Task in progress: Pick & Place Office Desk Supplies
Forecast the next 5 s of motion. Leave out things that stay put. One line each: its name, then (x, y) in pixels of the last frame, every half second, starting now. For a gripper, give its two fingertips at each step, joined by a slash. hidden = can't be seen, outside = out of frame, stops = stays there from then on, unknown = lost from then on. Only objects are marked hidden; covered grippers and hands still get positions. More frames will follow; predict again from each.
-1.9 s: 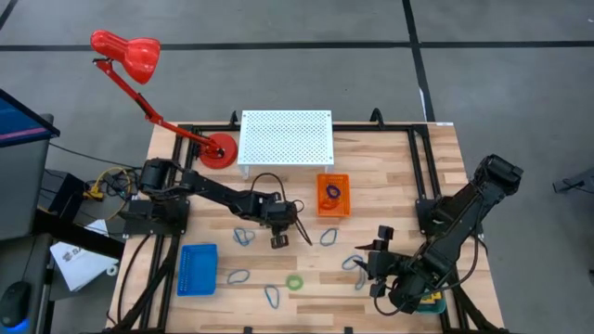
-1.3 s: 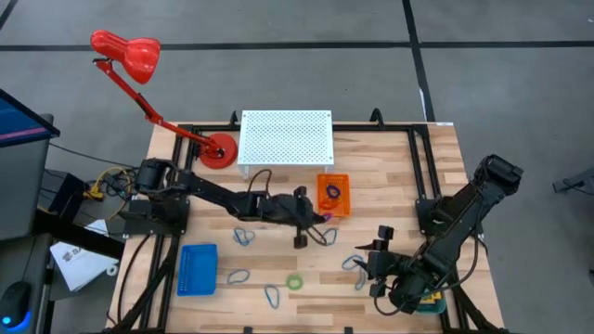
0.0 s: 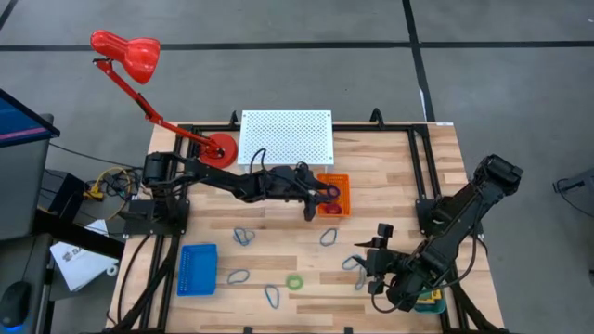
green hair tie: (294, 282) (294, 282) (294, 282) (296, 281) (304, 275) (318, 257) (342, 219) (337, 199) hidden hidden hidden
robot's left gripper: (331, 188)/(333, 197) (301, 234)/(300, 244) (276, 275)/(276, 285) (293, 269)/(293, 280) (299, 267)/(299, 272) (326, 254)/(326, 254) (344, 212)/(344, 212) (333, 190)/(333, 191) (333, 191)/(333, 192) (336, 188)/(338, 193) (329, 199)/(330, 208)

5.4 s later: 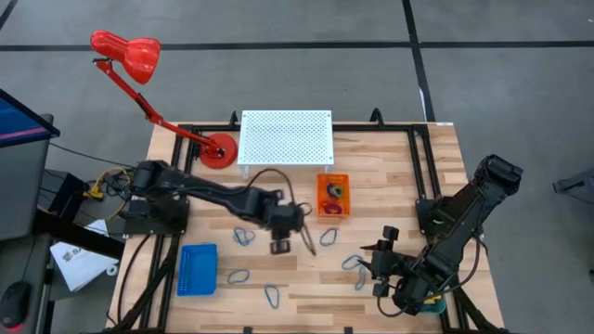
blue rubber band: (244, 237) hidden hidden hidden hidden hidden hidden (259, 234) hidden hidden hidden
robot's left gripper: (286, 222)/(287, 231) (249, 228)/(252, 236) (246, 233)/(248, 241) (247, 241)/(248, 249) (250, 239)/(251, 246) (255, 238)/(255, 238) (260, 239)/(260, 239) (261, 239)/(261, 239) (231, 272)/(231, 272) (201, 270)/(201, 270) (198, 268)/(200, 270)

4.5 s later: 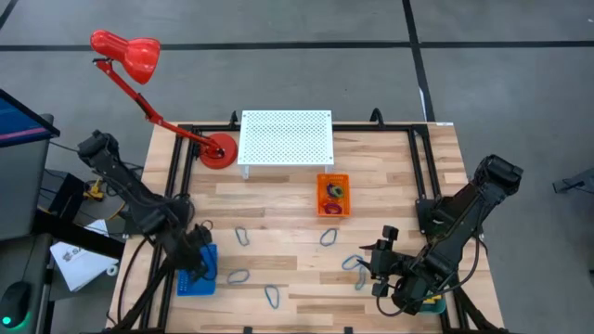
robot's left gripper: (201, 270)/(201, 270) (198, 268)/(200, 270) (196, 265)/(202, 273) (218, 279)/(219, 287) (260, 245)/(258, 256) (257, 226)/(259, 237) (248, 230)/(249, 239) (244, 236)/(246, 244) (244, 240)/(246, 248) (244, 241)/(245, 247) (250, 245)/(250, 245)

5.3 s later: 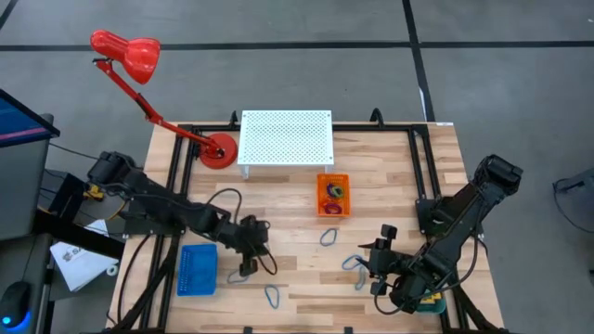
robot's left gripper: (267, 254)/(267, 254) (228, 284)/(228, 284) (208, 274)/(208, 274) (203, 268)/(206, 274) (222, 289)/(224, 298) (260, 282)/(261, 290) (252, 277)/(255, 285) (247, 278)/(251, 285) (245, 279)/(248, 285) (246, 278)/(247, 278) (255, 288)/(255, 288)

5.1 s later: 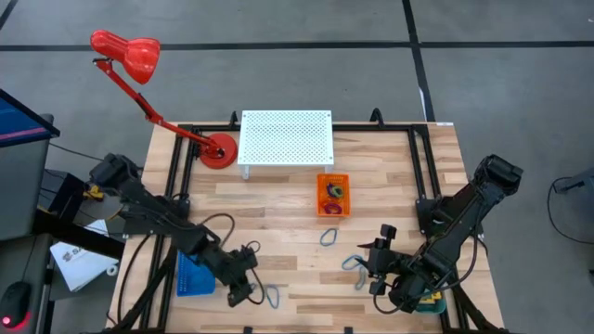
robot's left gripper: (251, 293)/(251, 293) (203, 291)/(203, 291) (196, 278)/(197, 279) (192, 274)/(199, 282) (222, 293)/(224, 301) (291, 308)/(283, 323) (275, 275)/(273, 288) (275, 284)/(273, 295) (276, 283)/(274, 293) (275, 281)/(275, 285) (273, 267)/(273, 267)

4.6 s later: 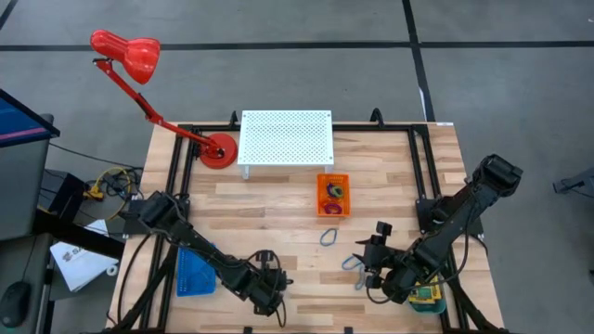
robot's left gripper: (277, 281)/(277, 282) (264, 259)/(264, 259) (205, 257)/(205, 257) (183, 261)/(183, 262) (182, 259)/(188, 269) (216, 269)/(221, 278) (219, 282)/(222, 289) (235, 289)/(237, 297) (284, 267)/(285, 275) (297, 249)/(298, 258) (295, 255)/(296, 264)
robot's right gripper: (353, 253)/(355, 242) (353, 253)/(355, 243) (353, 254)/(356, 243) (353, 254)/(355, 244) (353, 254)/(355, 244) (353, 255)/(355, 244) (353, 255)/(355, 244) (353, 255)/(355, 244) (355, 248)/(358, 238) (363, 251)/(366, 242) (360, 264)/(361, 254)

